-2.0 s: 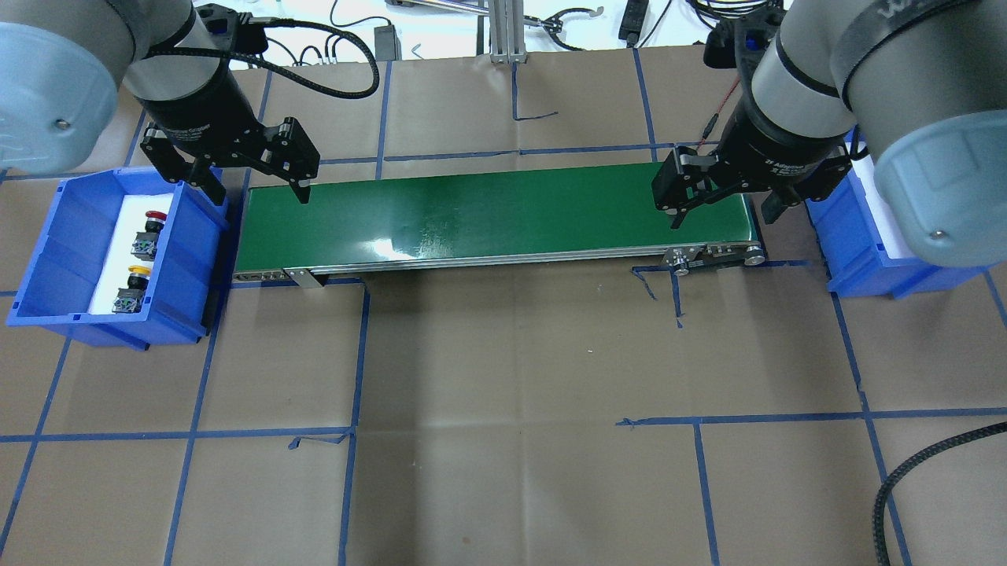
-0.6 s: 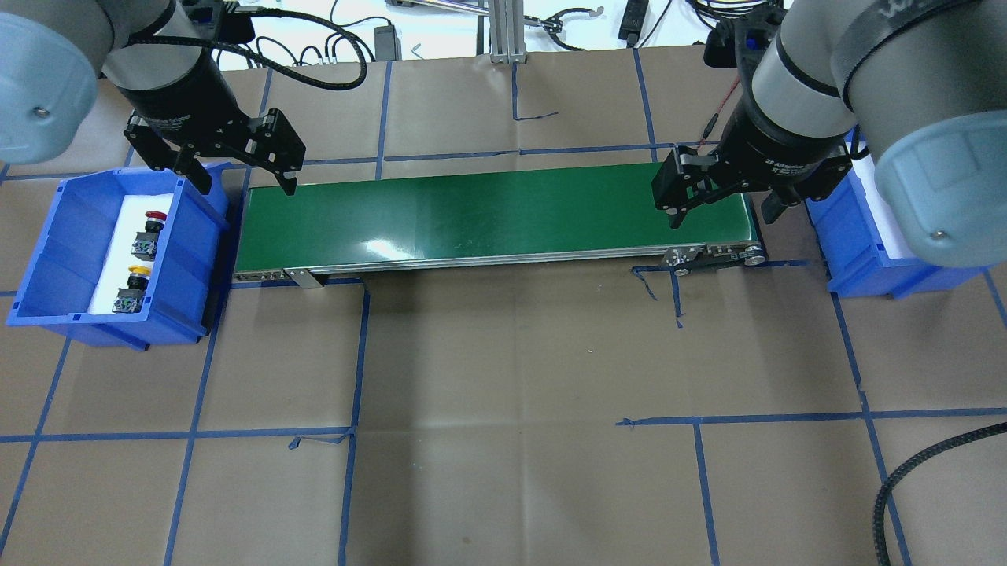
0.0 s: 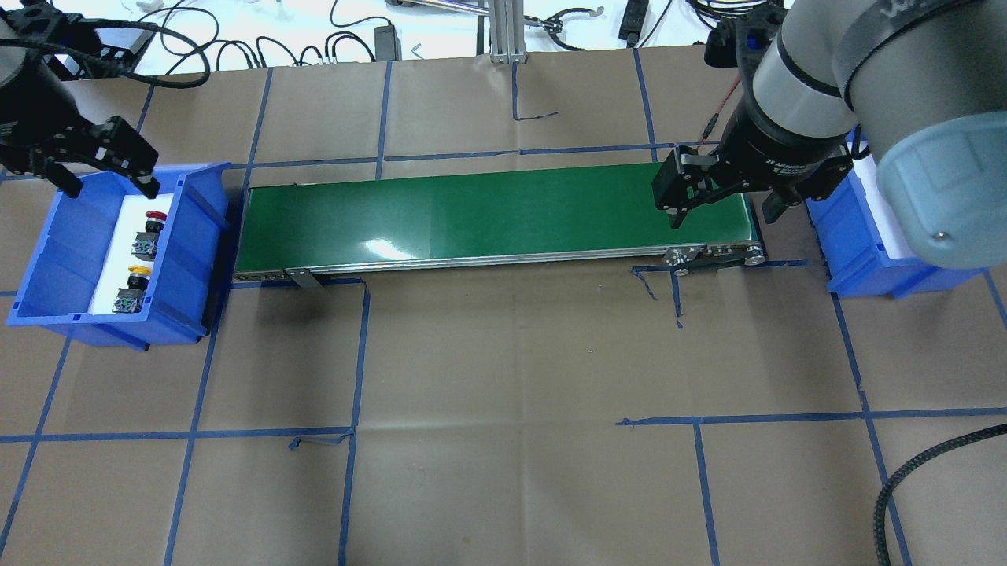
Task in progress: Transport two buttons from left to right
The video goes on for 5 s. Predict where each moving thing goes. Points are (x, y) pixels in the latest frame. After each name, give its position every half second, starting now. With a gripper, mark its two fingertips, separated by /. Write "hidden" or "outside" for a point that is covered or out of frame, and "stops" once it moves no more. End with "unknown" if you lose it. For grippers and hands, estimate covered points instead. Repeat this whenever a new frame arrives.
yellow push button: (132, 289) (132, 289) (132, 289) (132, 289) (132, 289) (132, 289) (132, 289) (132, 289) (118, 279) (83, 253) (54, 223)
robot's left gripper: (80, 193)/(152, 193) outside/(61, 220) (13, 242)/(76, 239) (60, 276)/(119, 273) (89, 295)/(145, 293) (96, 304)/(150, 300) (100, 306)/(153, 303) (107, 304)/(154, 301) (120, 300)/(143, 299) (82, 269)/(107, 267) (37, 235)/(65, 233)

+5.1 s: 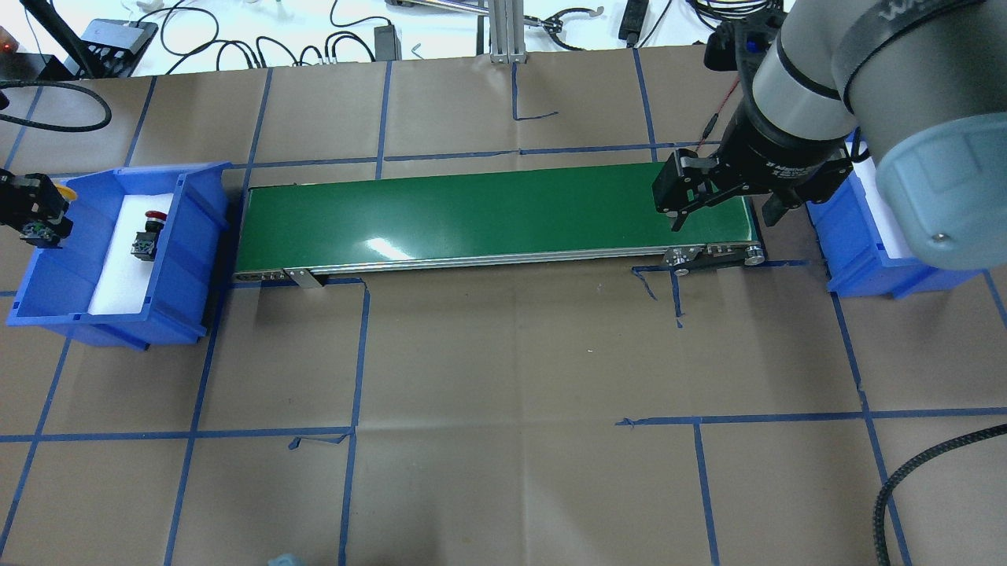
yellow push button: (50, 219) (148, 185) (261, 186) (315, 203) (320, 209) (326, 215) (341, 216) (356, 215) (370, 214) (383, 213) (398, 212)
robot's left gripper: (40, 230)/(68, 228) (139, 193)/(168, 190) (265, 200)/(292, 197) (306, 215)/(330, 213) (310, 219)/(334, 218) (313, 226)/(338, 223) (289, 207)/(342, 200) (251, 164)/(315, 157) (205, 143)/(274, 135) (104, 151)/(172, 146) (39, 177)/(101, 175)

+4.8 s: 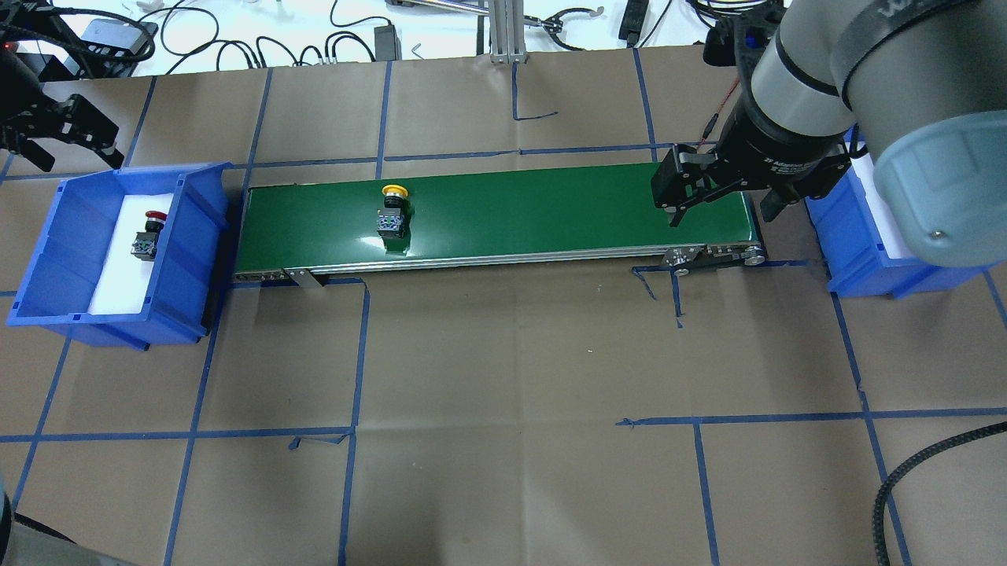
yellow push button: (392, 212) (406, 212) (419, 210) (433, 209) (448, 208) (460, 208) (472, 207) (486, 206) (500, 205) (513, 204) (527, 203)
red push button: (149, 236) (149, 236) (149, 236) (149, 236) (149, 236) (149, 236) (140, 228) (114, 207) (88, 187) (93, 167) (192, 160)
robot's left gripper: (55, 165)/(119, 163) (42, 184)/(102, 181) (74, 189)/(129, 188) (102, 205)/(153, 204) (125, 227)/(174, 226) (132, 234)/(178, 233) (141, 231)/(164, 231) (116, 208)/(139, 207) (54, 178)/(80, 177) (84, 164)/(112, 162) (184, 155)/(213, 152)

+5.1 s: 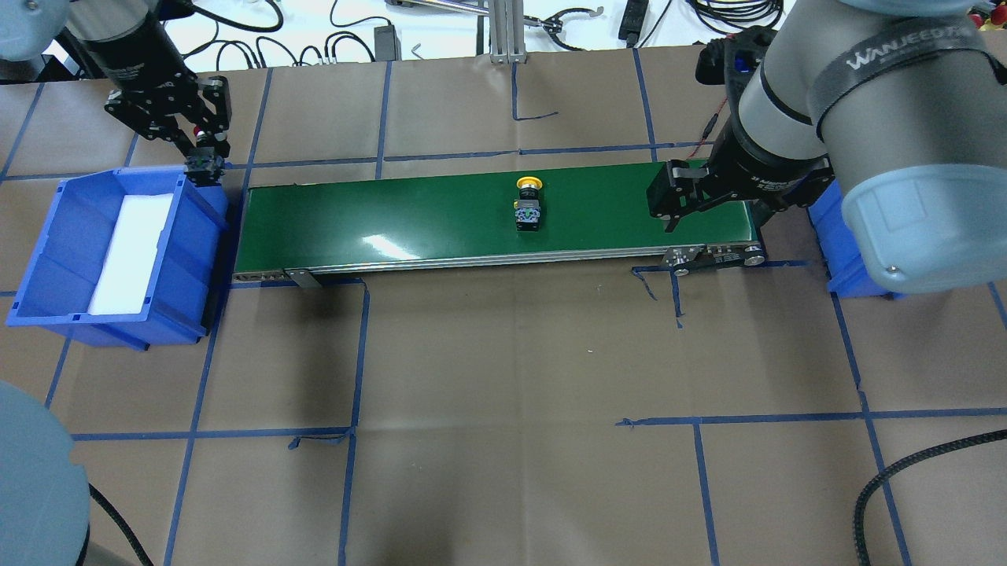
yellow push button: (529, 203) (542, 203) (556, 201) (569, 201) (582, 200) (594, 199) (607, 198) (620, 197) (632, 197) (646, 195) (663, 183)
red push button: (206, 159) (263, 184) (276, 203) (288, 212) (301, 220) (313, 225) (326, 224) (339, 223) (352, 222) (365, 222) (379, 222)
robot's left gripper: (197, 157)/(226, 154) (257, 185)/(284, 181) (266, 203)/(291, 201) (278, 220)/(302, 217) (275, 218)/(311, 214) (238, 192)/(297, 186) (205, 206)/(276, 197) (219, 225)/(298, 215) (224, 204)/(303, 194) stops
robot's right gripper: (670, 223)/(752, 218) (669, 221)/(750, 217) (666, 225)/(747, 220) (666, 229)/(745, 225) (658, 217)/(733, 214) (637, 179)/(705, 176) (626, 165)/(688, 163) (617, 177)/(675, 175) (615, 188)/(671, 187) (620, 199)/(668, 197) (648, 191)/(672, 189)

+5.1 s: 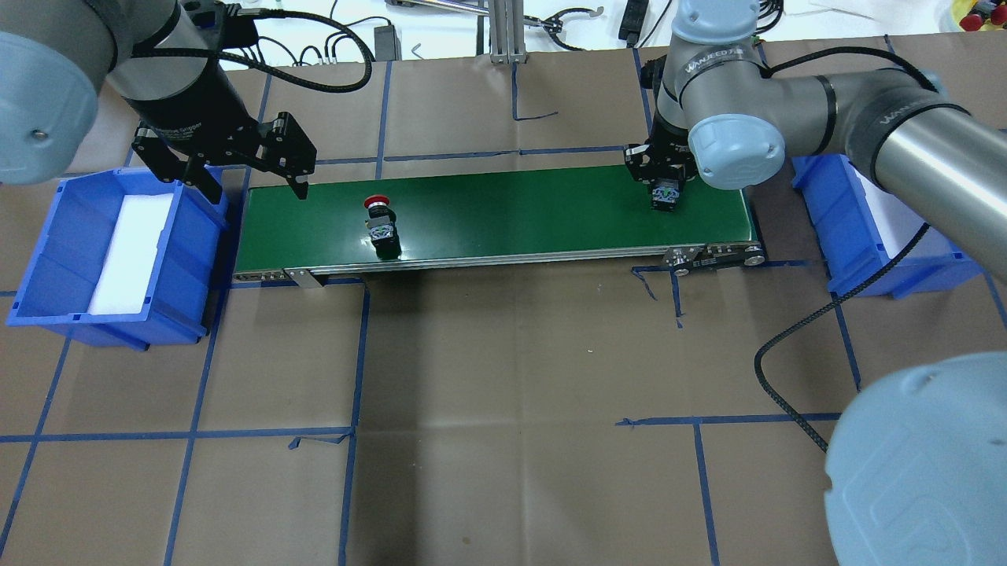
yellow push button: (666, 181) (797, 140) (905, 123) (922, 166) (901, 204) (893, 222) stops
red push button: (381, 222) (395, 221) (408, 220) (421, 219) (435, 218) (450, 217) (464, 216) (477, 216) (491, 214) (504, 214) (518, 213)
robot's right gripper: (656, 187)/(681, 185) (768, 126)/(797, 121) (899, 121)/(925, 114) (912, 175)/(933, 168) (885, 212)/(905, 204) (881, 230)/(901, 223) (875, 231)/(909, 219) (903, 187)/(955, 170) (924, 118)/(989, 108) (838, 104)/(914, 98) (732, 149)/(813, 138)

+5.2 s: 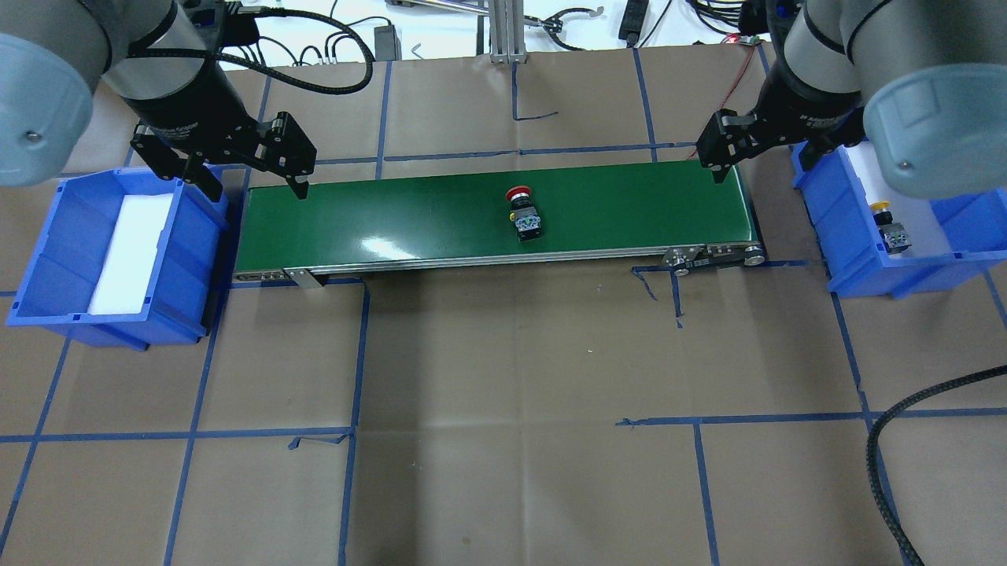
red push button: (524, 212) (539, 212) (553, 210) (568, 209) (582, 208) (597, 208) (613, 207) (627, 206) (642, 205) (667, 198) (684, 192)
robot's right gripper: (721, 173)/(801, 163) (721, 189)/(800, 178) (724, 190)/(803, 179) (721, 196)/(799, 185) (714, 203)/(789, 193) (693, 200)/(764, 196) (651, 197)/(716, 196) (618, 201)/(678, 202) (616, 215)/(673, 214) (643, 221)/(680, 219) (703, 186)/(730, 183)

